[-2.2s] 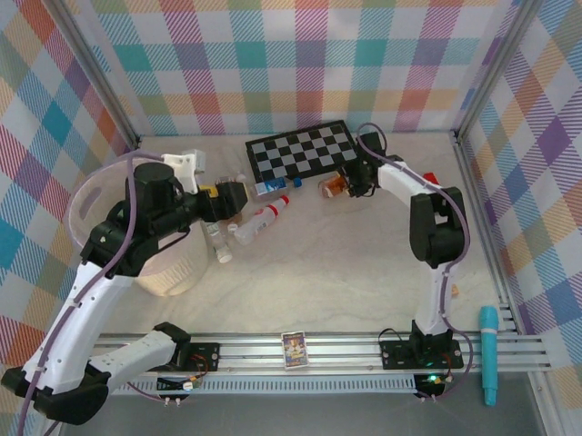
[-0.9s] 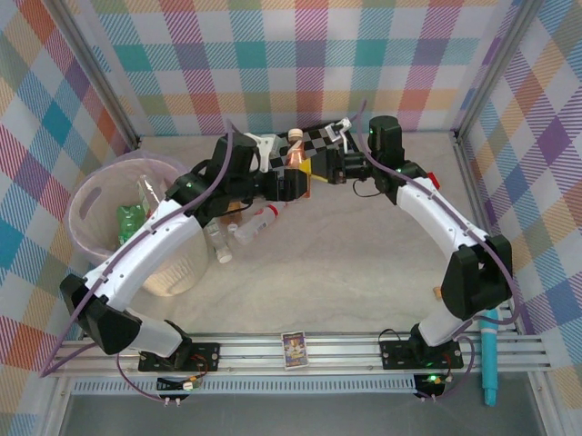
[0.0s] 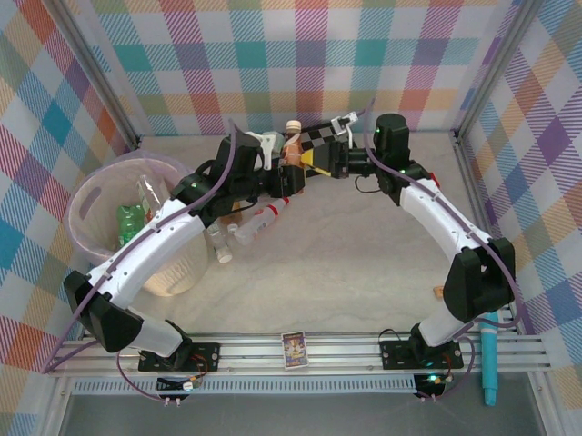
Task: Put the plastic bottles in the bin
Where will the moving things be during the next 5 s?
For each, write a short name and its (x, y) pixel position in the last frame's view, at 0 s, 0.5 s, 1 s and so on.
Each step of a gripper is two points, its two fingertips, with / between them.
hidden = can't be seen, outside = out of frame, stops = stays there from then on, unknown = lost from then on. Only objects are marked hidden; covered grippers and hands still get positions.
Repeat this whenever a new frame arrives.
orange-brown labelled bottle: (292, 158) (201, 147) (139, 180) (161, 205) (169, 214) (174, 222) stops
red and gold labelled bottle: (228, 203) (228, 203) (228, 203) (229, 203) (229, 203) (229, 203) (230, 202) (233, 195) (241, 176) (249, 157) (274, 158)
clear bottle with red cap: (260, 221) (260, 221) (260, 221) (260, 221) (260, 221) (260, 221) (264, 223) (282, 235) (302, 238) (322, 242) (329, 241)
green bottle: (132, 227) hidden (132, 227) (136, 232) (143, 240) stops
robot's left gripper: (287, 177)/(303, 177) (176, 159)/(195, 155) (141, 215)/(160, 208) (160, 230)/(177, 223) (156, 223)/(187, 213) (133, 208)/(174, 198) (122, 207)/(165, 197) (125, 205)/(167, 193) (139, 201)/(177, 189) (174, 183)/(199, 165) (227, 162)/(249, 146)
robot's right gripper: (304, 159)/(309, 163) (321, 165)/(337, 169) (319, 184)/(333, 192) (316, 185)/(331, 194) (293, 199)/(312, 213) (258, 206)/(281, 218) (223, 209)/(248, 205) (226, 216)/(247, 212) (232, 205)/(250, 202) (255, 178)/(271, 175) (280, 185)/(292, 176)

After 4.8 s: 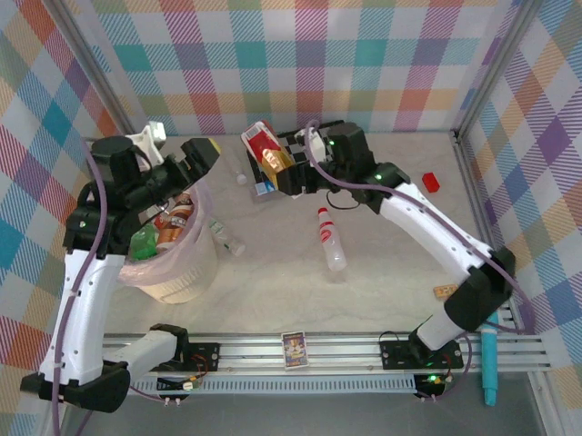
orange-brown labelled bottle: (176, 221) hidden (176, 221) (176, 221) (176, 221) (176, 221) (173, 223) (173, 209) (174, 195) (173, 190) (173, 190)
red and gold labelled bottle: (270, 156) (274, 158) (270, 160) (211, 174) (116, 195) (115, 232) (121, 240) (124, 225) (126, 210) (125, 203) (122, 202)
clear bottle with red cap: (331, 241) (330, 241) (330, 241) (329, 241) (328, 241) (328, 241) (329, 241) (329, 241) (329, 241) (327, 235) (324, 227)
white bin with pink liner: (150, 230) (150, 230) (150, 230) (150, 230) (150, 230) (149, 231) (147, 233) (148, 220) (149, 208) (149, 203) (149, 203)
green bottle: (143, 240) hidden hidden hidden (143, 240) (143, 242) (142, 243) (143, 228) (145, 213) hidden hidden
robot's left gripper: (197, 168)/(218, 149) (265, 157)/(286, 143) (270, 151)/(285, 141) (199, 138)/(220, 128) (94, 190)/(116, 172) (95, 231)/(119, 217) (104, 240)/(128, 227) (111, 224)/(133, 212) (113, 208)/(142, 192) (102, 191)/(140, 175) (90, 188)/(131, 172)
robot's right gripper: (275, 180)/(289, 174) (279, 187)/(289, 178) (274, 188)/(286, 176) (296, 177)/(317, 170) (299, 188)/(322, 184) (303, 190)/(325, 189) (303, 191)/(326, 190) (308, 195)/(332, 195) (326, 218)/(354, 216) (322, 253)/(347, 251) (327, 254)/(343, 253)

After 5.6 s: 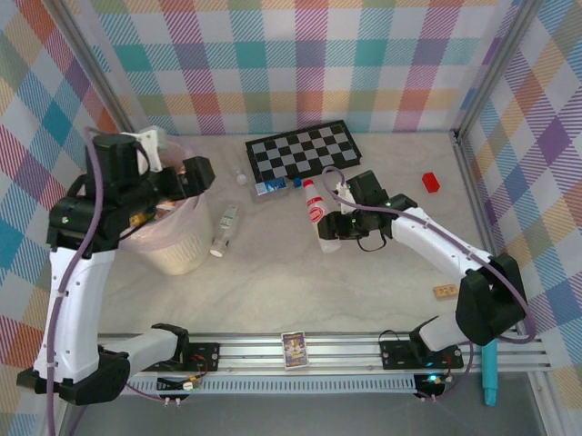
clear bottle with red cap: (320, 216) (308, 204) (297, 193) (290, 189) (286, 188) (220, 166) (170, 166) (158, 190) (146, 214) stops
robot's left gripper: (173, 177)/(208, 168) (228, 158)/(256, 147) (260, 159)/(283, 149) (279, 157)/(293, 149) (280, 152)/(288, 148) (231, 123)/(241, 120) (76, 124)/(90, 117) (98, 171)/(111, 165) (119, 196)/(130, 190) (123, 206)/(146, 194) (109, 172)/(129, 163)
robot's right gripper: (320, 233)/(333, 232) (307, 209)/(316, 205) (301, 210)/(307, 204) (298, 212)/(303, 205) (293, 212)/(302, 201) (327, 180)/(346, 176) (321, 191)/(342, 189) (319, 197)/(338, 193) (316, 197)/(334, 194) (314, 192)/(331, 190) (314, 191)/(331, 190)

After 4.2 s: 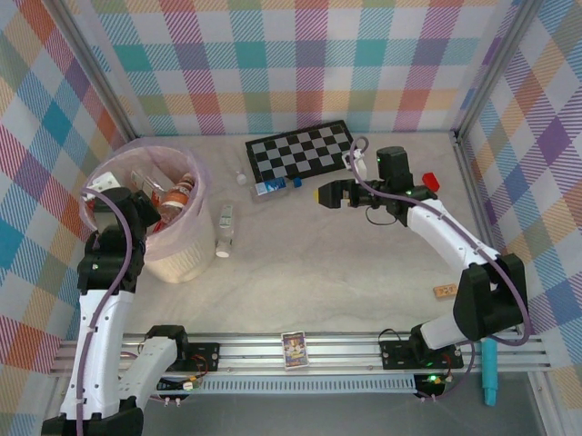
clear bottle with red cap: (148, 218) (145, 216) (142, 217) (140, 223) (142, 229) stops
small bottle with blue cap and label: (274, 187) (274, 187) (274, 187) (274, 187) (274, 187) (274, 187) (274, 187) (274, 187) (275, 188) (283, 190) (303, 187)
robot's left gripper: (126, 203)/(137, 196) (110, 191)/(142, 176) (126, 174)/(130, 172) (138, 196)/(138, 196) (142, 197)/(147, 195) (147, 172)/(172, 161) (198, 168)/(233, 165) (207, 170)/(242, 169) (206, 171)/(241, 169) (208, 173)/(243, 171) (229, 175)/(263, 177)
robot's right gripper: (316, 195)/(333, 192) (314, 190)/(331, 188) (314, 193)/(332, 192) (313, 194)/(331, 193) (310, 191)/(329, 192) (312, 181)/(333, 197) (298, 177)/(314, 198) (280, 178)/(296, 198) (276, 178)/(289, 196) (289, 191)/(298, 202) (313, 174)/(324, 184)

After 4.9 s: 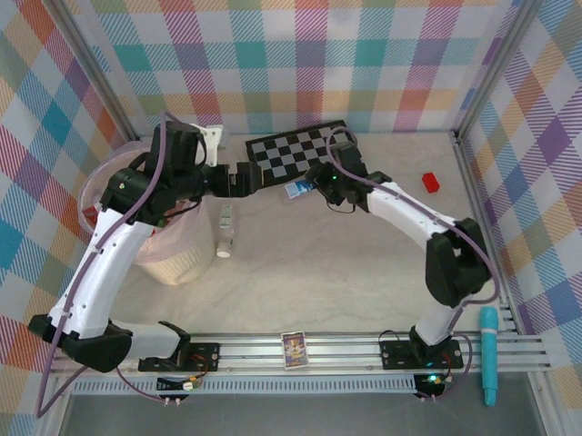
small bottle with blue cap and label: (303, 187) (304, 184) (302, 184) (300, 182) (283, 179) (194, 167) (145, 165) (155, 176) (158, 177) hidden hidden
robot's left gripper: (224, 175)/(259, 176) (265, 180)/(296, 184) (276, 182)/(306, 186) (290, 188)/(308, 190) (280, 184)/(294, 185) (164, 163)/(181, 157) (144, 186)/(160, 176) (133, 188)/(161, 173) (125, 176)/(149, 166) (174, 175)/(200, 170) (160, 172)/(193, 165)
robot's right gripper: (310, 178)/(320, 188) (309, 170)/(320, 174) (301, 174)/(309, 176) (300, 170)/(307, 172) (301, 160)/(318, 163) (304, 169)/(324, 172) (304, 178)/(325, 181) (303, 179)/(324, 183) (300, 184)/(321, 188) (276, 191)/(298, 192) (235, 229)/(257, 232)

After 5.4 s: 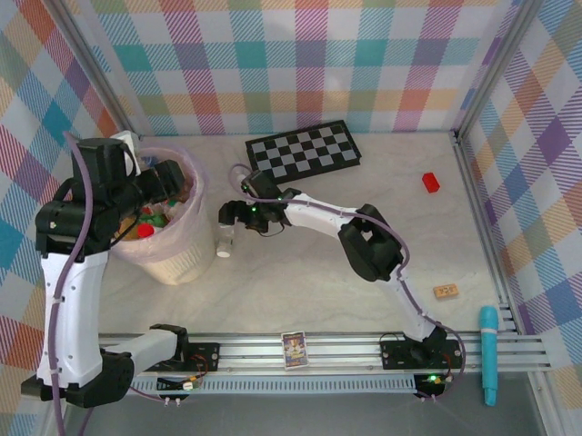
clear bottle with white cap and green-white label: (226, 230) (226, 227) (263, 211) (275, 198) (274, 182) (271, 177) (231, 178) (181, 180) (132, 182) (137, 199) (138, 200)
robot's left gripper: (143, 183)/(174, 172) (153, 182)/(182, 172) (173, 176)/(197, 166) (223, 170)/(251, 161) (245, 169)/(270, 159) (259, 160)/(274, 153) (250, 153)/(265, 146) (168, 134)/(184, 124) (96, 165)/(109, 149) (97, 186)/(128, 160) (118, 167)/(130, 161)
robot's right gripper: (222, 221)/(245, 226) (219, 218)/(238, 223) (261, 213)/(275, 215) (272, 197)/(281, 189) (276, 176)/(281, 169) (272, 173)/(274, 168) (272, 164)/(279, 158) (294, 164)/(312, 162) (295, 188)/(313, 190) (293, 195)/(311, 198) (293, 195)/(310, 198)

